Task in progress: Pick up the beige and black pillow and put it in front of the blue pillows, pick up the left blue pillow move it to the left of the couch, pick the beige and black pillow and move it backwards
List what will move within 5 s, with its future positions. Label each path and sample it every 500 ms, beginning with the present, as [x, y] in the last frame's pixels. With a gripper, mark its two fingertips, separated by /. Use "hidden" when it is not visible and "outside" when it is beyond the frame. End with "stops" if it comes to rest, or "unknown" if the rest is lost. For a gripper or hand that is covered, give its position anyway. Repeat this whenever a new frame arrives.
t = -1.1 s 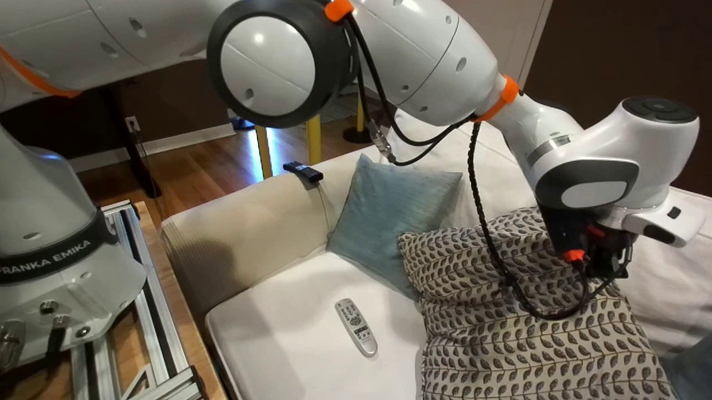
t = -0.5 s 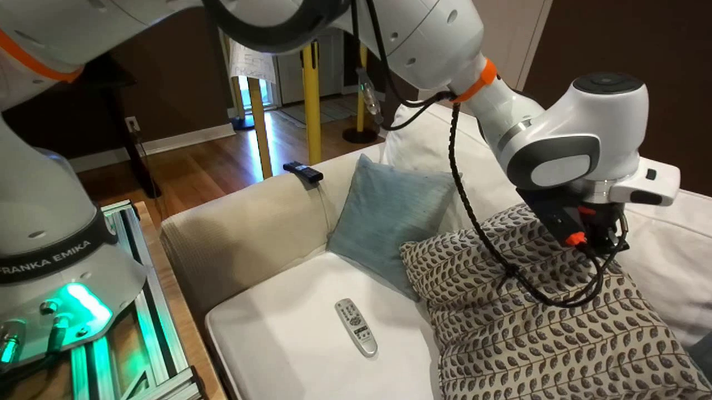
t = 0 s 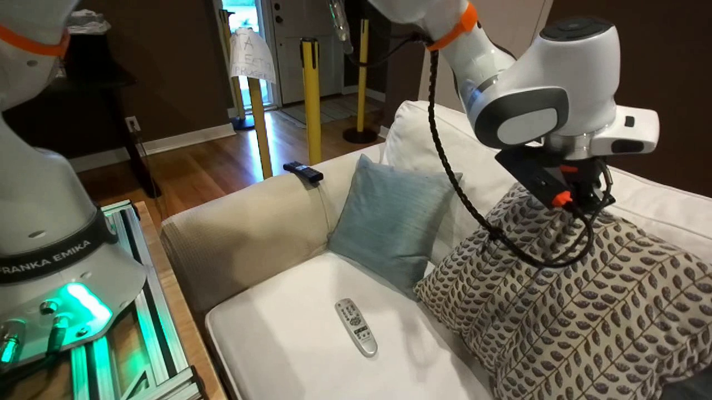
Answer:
beige and black patterned pillow: [560, 303] [545, 295] [530, 287] [521, 281] stops
gripper: [579, 216]/[575, 212] [550, 193]/[546, 189] [551, 189]/[540, 179] [573, 171]/[545, 143] [572, 161]/[543, 125] [541, 177]/[502, 142] [533, 169]/[487, 141] [524, 164]/[475, 139] [509, 153]/[463, 127] stops

